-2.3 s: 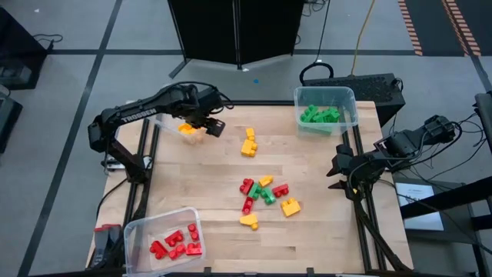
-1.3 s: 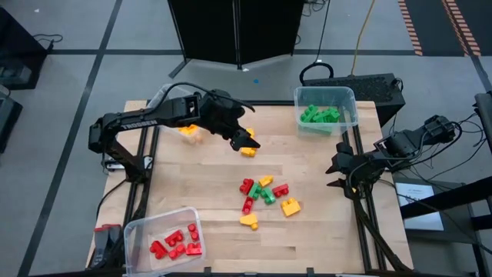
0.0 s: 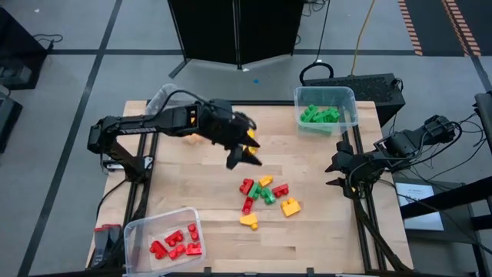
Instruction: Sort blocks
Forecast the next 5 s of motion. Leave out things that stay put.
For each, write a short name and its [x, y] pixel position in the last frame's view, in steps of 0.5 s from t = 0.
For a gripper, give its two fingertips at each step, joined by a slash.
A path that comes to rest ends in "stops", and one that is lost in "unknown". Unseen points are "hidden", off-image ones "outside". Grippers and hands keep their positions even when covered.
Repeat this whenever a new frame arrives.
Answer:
large yellow block: [249, 148] [249, 148] [249, 148] [249, 148] [249, 148] hidden hidden hidden hidden hidden [263, 155]
robot's left gripper: [259, 147]/[259, 156] [260, 155]/[258, 167] [260, 148]/[260, 160] [250, 127]/[256, 137] [247, 140]/[254, 147] [247, 142]/[256, 146] [244, 142]/[252, 147] [246, 143]/[255, 146] [249, 148]/[257, 152] [251, 150]/[258, 153] [260, 148]/[263, 150]

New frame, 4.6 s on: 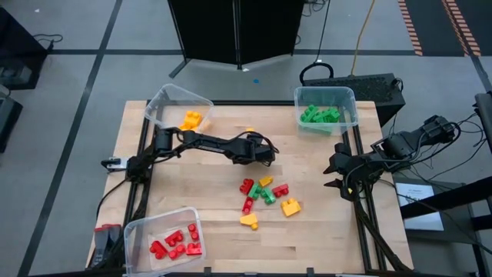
large yellow block: hidden [263, 155] [263, 155] [263, 155] hidden hidden hidden [274, 149] [282, 124] stops
robot's left gripper: [252, 150]/[258, 153] [262, 147]/[263, 148] [267, 150]/[269, 152] [262, 141]/[273, 152] [258, 149]/[271, 158] [257, 156]/[267, 162] [260, 156]/[266, 160] [266, 151]/[270, 154] [239, 124]/[239, 124] [247, 126]/[252, 130] [272, 115]/[282, 122]

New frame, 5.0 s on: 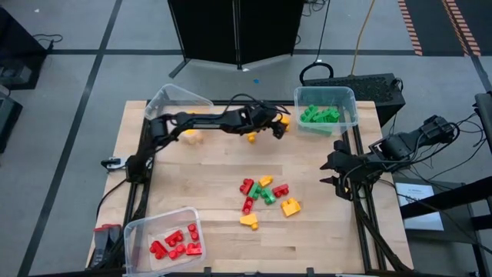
robot's left gripper: [272, 115]/[282, 122] [279, 109]/[289, 116] [276, 115]/[285, 121] [269, 136]/[279, 142] [274, 123]/[284, 131] [270, 105]/[276, 106] [275, 100]/[275, 100] [281, 107]/[281, 107] [283, 110]/[283, 110] [289, 105]/[289, 105] [284, 108]/[284, 108]
robot's right gripper: [321, 180]/[321, 169] [321, 180]/[322, 169] [322, 180]/[322, 169] [322, 180]/[322, 168] [322, 146]/[329, 137] [320, 152]/[326, 143] stops

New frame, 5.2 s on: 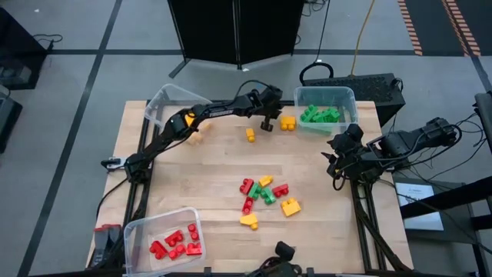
large yellow block: [288, 123] [289, 129] [290, 136] [297, 157] [304, 178] stops
clear bin of green blocks: [325, 110] [325, 110] [325, 110] [324, 115] [323, 119] [323, 116] [323, 118] [323, 124] [324, 118] stops
robot's left gripper: [282, 111]/[282, 111] [275, 109]/[275, 109] [288, 120]/[288, 120] [298, 154]/[298, 154] [302, 165]/[302, 165] [296, 139]/[296, 139] [295, 129]/[295, 129] [280, 142]/[280, 142] [298, 156]/[298, 156] [305, 130]/[305, 130] [285, 143]/[285, 143]
robot's right gripper: [322, 152]/[328, 142] [322, 152]/[328, 143] [322, 152]/[328, 143] [321, 156]/[326, 146] [321, 161]/[325, 151] stops

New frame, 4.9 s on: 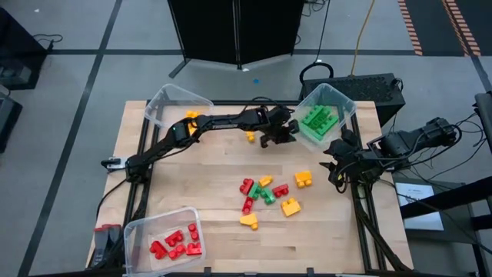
large yellow block: [304, 178] [304, 178] [304, 178] [304, 178] [304, 178] [304, 178] hidden hidden [314, 179] [312, 180] [309, 180]
robot's left gripper: [291, 142]/[291, 142] [289, 126]/[289, 126] [282, 109]/[282, 109] [281, 109]/[281, 109] [260, 100]/[260, 100] [238, 129]/[238, 129] [233, 152]/[233, 152] [235, 138]/[235, 138] [233, 141]/[233, 141] [228, 142]/[230, 145] [230, 146]/[233, 152]
robot's right gripper: [320, 163]/[324, 153] [320, 163]/[324, 153] [320, 163]/[324, 153] [320, 162]/[324, 152] [319, 171]/[321, 160] [305, 187]/[304, 175] [304, 183]/[302, 167] [298, 187]/[296, 172] [300, 183]/[300, 178] [302, 184]/[299, 170] [313, 190]/[309, 174]

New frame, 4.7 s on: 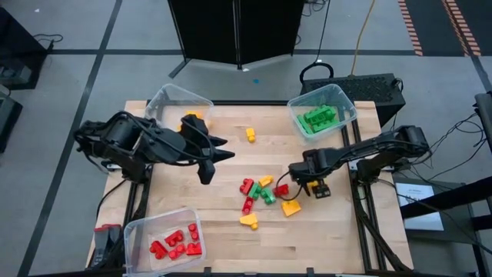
large yellow block: [311, 180] [308, 180] [306, 179] [304, 179] [301, 178] [300, 178] [298, 183] [297, 185] [301, 163] [306, 136] [310, 130]
robot's left gripper: [228, 142]/[231, 148] [232, 148]/[236, 154] [230, 144]/[234, 150] [215, 131]/[220, 136] [214, 133]/[219, 138] [215, 141]/[219, 146] [215, 142]/[219, 148] [215, 140]/[219, 145] [215, 137]/[219, 142] [226, 129]/[231, 135] [264, 118]/[268, 124]
robot's right gripper: [316, 186]/[311, 169] [312, 188]/[309, 173] [308, 183]/[307, 176] [288, 167]/[288, 167] [300, 174]/[300, 163] [294, 181]/[299, 164] [300, 187]/[306, 171] [304, 182]/[306, 177] [293, 172]/[295, 167] [290, 137]/[292, 131] [300, 142]/[300, 135]

